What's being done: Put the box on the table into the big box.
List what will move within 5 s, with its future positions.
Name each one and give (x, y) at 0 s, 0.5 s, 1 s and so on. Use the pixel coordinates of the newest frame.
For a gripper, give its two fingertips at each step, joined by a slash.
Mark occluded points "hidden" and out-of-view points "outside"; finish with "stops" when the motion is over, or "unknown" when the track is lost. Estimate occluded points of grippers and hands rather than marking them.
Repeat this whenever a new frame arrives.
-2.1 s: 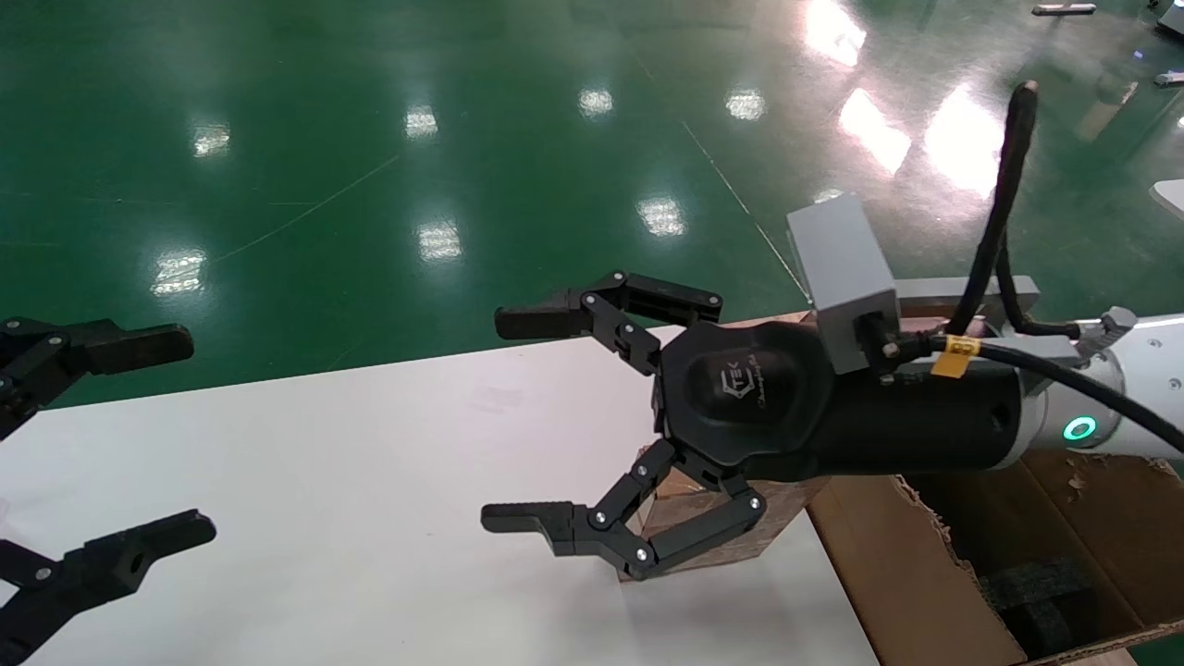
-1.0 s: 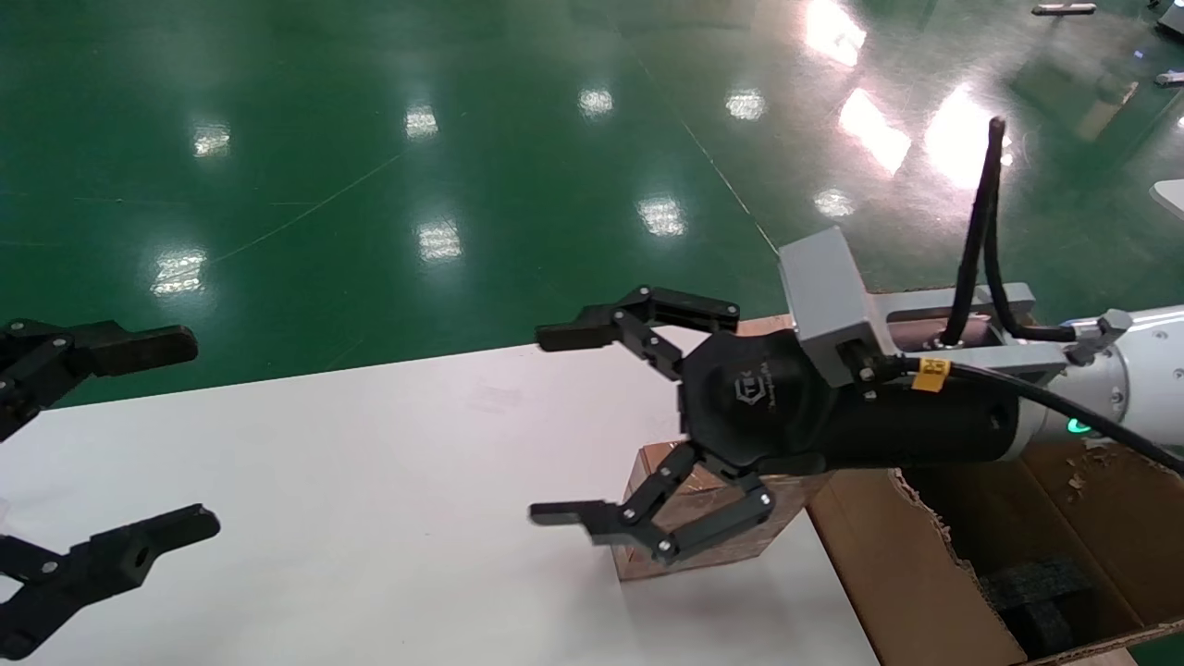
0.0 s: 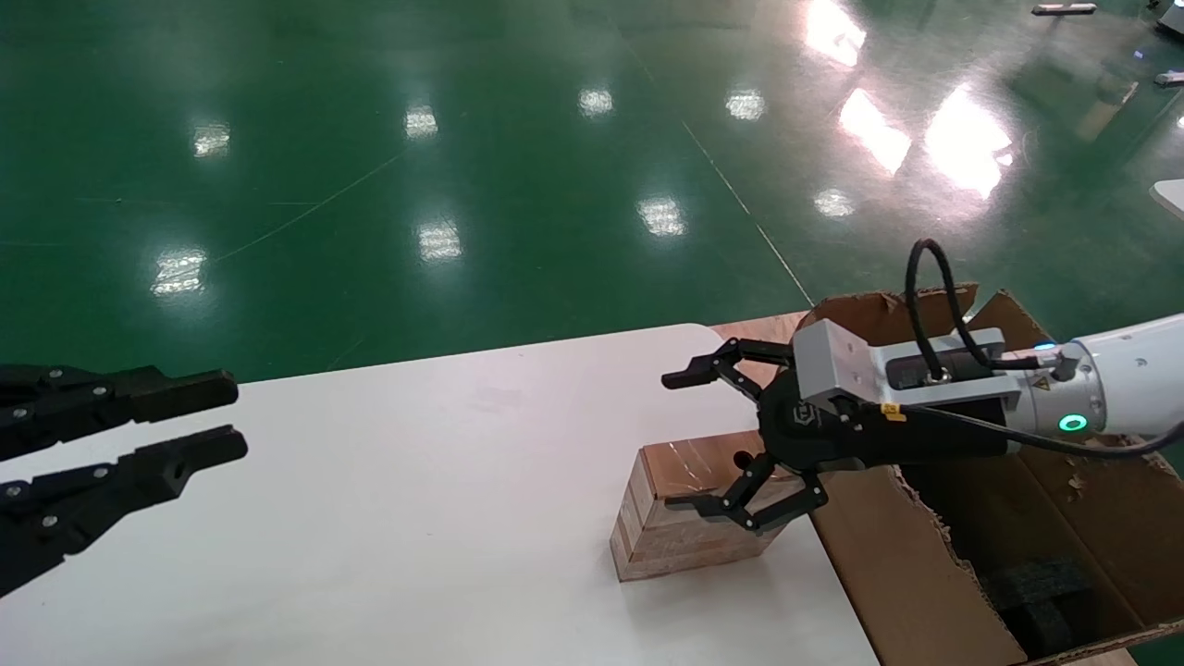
small brown cardboard box: (714, 501) (714, 501) (714, 501) (714, 501) (714, 501) (714, 501) (715, 498) (716, 493) (714, 406) (887, 199) (1019, 293)
robot's left gripper: (117, 450)/(110, 392) (119, 427)/(118, 412) (119, 423)/(118, 415) (119, 423)/(118, 415) (119, 423)/(118, 415) (119, 425)/(118, 413) (117, 448)/(110, 393) (100, 488)/(88, 367) (82, 514)/(68, 354) stops
robot's right gripper: (664, 498)/(660, 403) (687, 512)/(681, 421) (708, 519)/(701, 429) (714, 518)/(707, 431) (710, 512)/(705, 428) (708, 509)/(704, 425) (705, 507)/(701, 432) (697, 493)/(695, 445) (699, 396)/(701, 362) (871, 179)/(886, 152) (1007, 236)/(1027, 218)

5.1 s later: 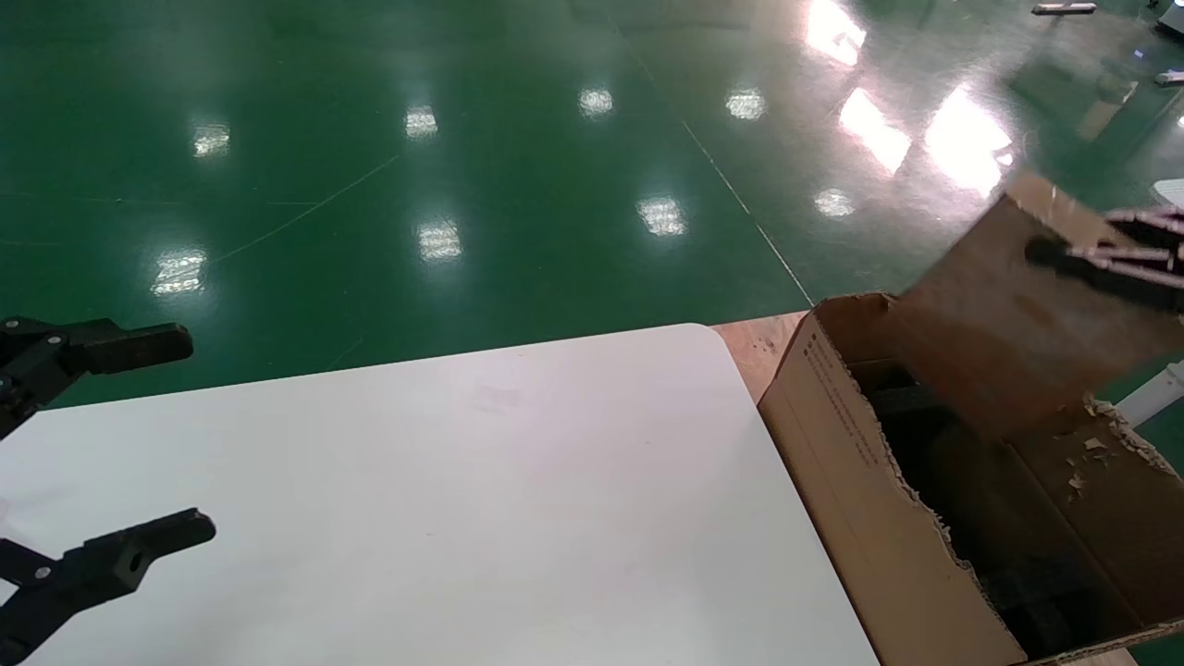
small brown cardboard box: (1036, 309) (1038, 394) (1049, 426) (1061, 451) (1067, 458) (1066, 465) (1050, 471) (1040, 478) (1037, 481) (1021, 479) (1003, 475)
robot's right gripper: (1014, 250)/(1034, 233) (1030, 324)/(1052, 312) (1050, 356)/(1074, 347) (1073, 379)/(1098, 371) (1082, 386)/(1109, 381) (1064, 397)/(1090, 392) (1051, 419)/(1076, 414) (1036, 435)/(1061, 431) (1032, 438)/(1056, 434) (1032, 442)/(1061, 436) (1023, 441)/(1069, 430)

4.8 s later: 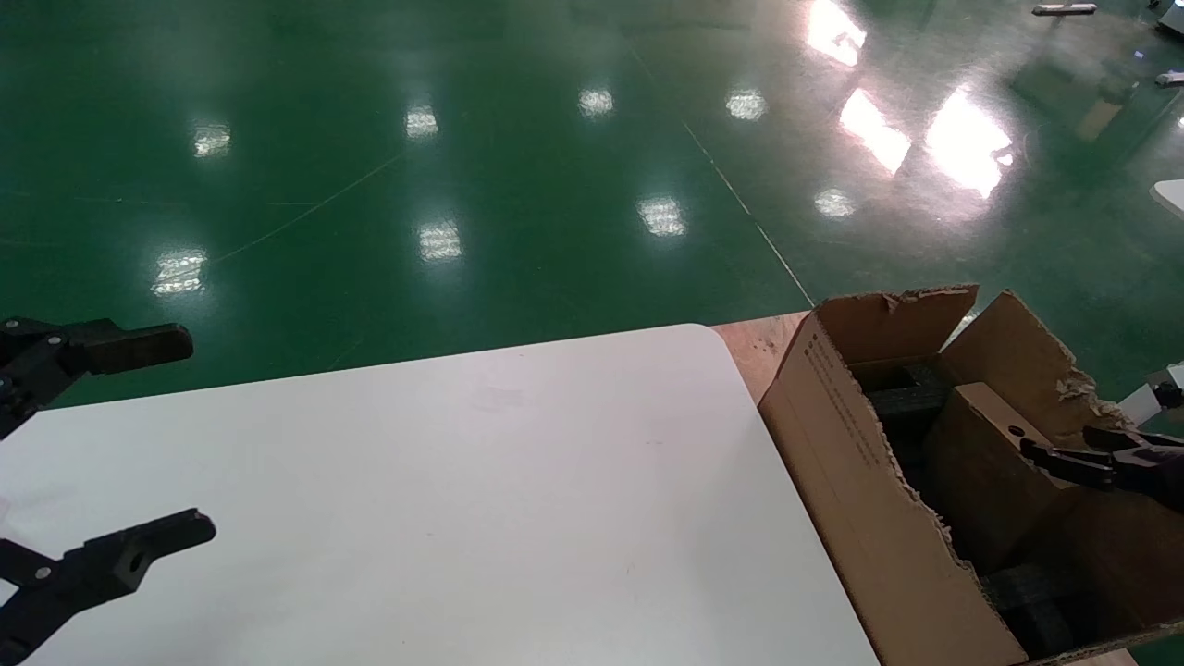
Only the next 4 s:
small brown cardboard box: (1003, 475) (1003, 475) (1003, 475) (1003, 475) (1003, 475) (992, 494) (975, 522) stops
robot's right gripper: (1029, 444)/(1068, 435) (974, 397)/(1026, 378) (861, 301)/(907, 265) (796, 246)/(839, 194) (782, 252)/(823, 199) (700, 265)/(734, 204) (619, 300)/(646, 222) (545, 376)/(564, 267) (486, 501)/(494, 347)

